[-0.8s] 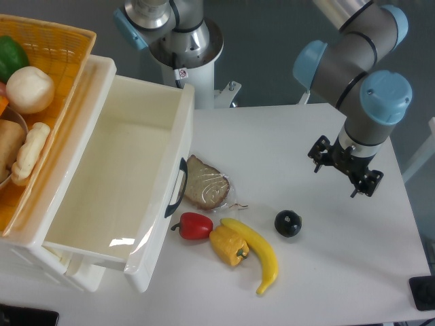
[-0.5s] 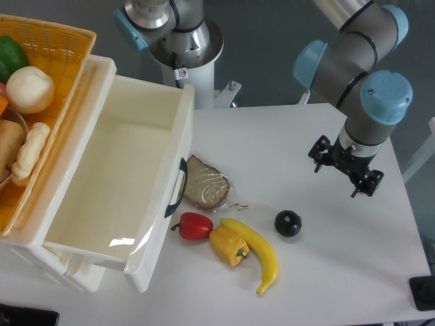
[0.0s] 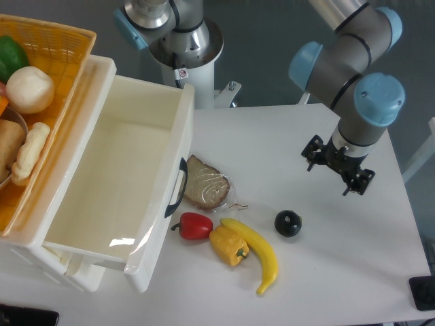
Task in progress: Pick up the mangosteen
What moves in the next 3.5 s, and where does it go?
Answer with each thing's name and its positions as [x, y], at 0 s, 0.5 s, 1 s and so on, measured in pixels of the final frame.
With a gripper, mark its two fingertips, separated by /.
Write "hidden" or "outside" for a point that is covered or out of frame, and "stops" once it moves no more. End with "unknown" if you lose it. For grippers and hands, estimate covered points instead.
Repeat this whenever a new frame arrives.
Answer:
gripper: [344, 191]/[312, 168] [327, 196]/[297, 174] [318, 204]/[287, 181] [318, 230]/[287, 208] [309, 234]/[280, 211] [302, 234]/[274, 212] [297, 229]/[284, 218] [304, 228]/[297, 223]

